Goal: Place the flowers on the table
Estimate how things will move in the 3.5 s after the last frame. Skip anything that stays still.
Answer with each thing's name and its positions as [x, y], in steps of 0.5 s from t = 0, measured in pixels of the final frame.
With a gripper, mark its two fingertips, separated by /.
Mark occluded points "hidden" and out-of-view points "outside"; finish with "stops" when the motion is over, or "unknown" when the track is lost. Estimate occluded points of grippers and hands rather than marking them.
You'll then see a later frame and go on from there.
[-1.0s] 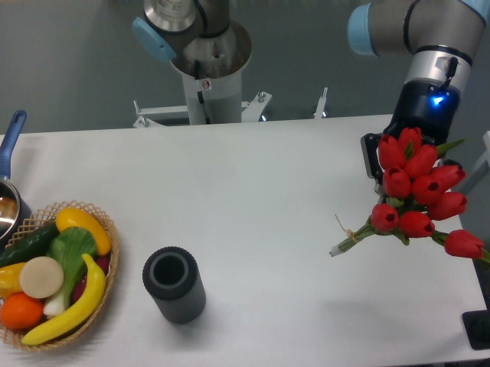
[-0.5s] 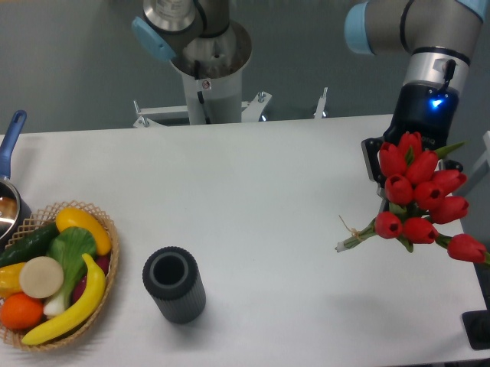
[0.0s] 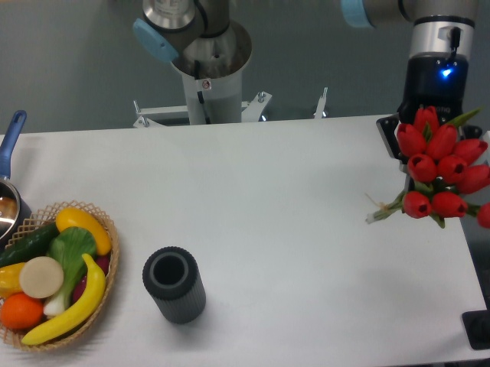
red tulip bouquet: [436, 176] [429, 185] [366, 241] [339, 267] [324, 281] [316, 285] stops
gripper: [428, 194]/[407, 191] [425, 195]/[405, 196] [374, 233]/[356, 233] [357, 250]/[342, 248] [337, 271]/[323, 267] [336, 276]/[317, 270] [360, 262]/[317, 251] [394, 218]/[343, 204]

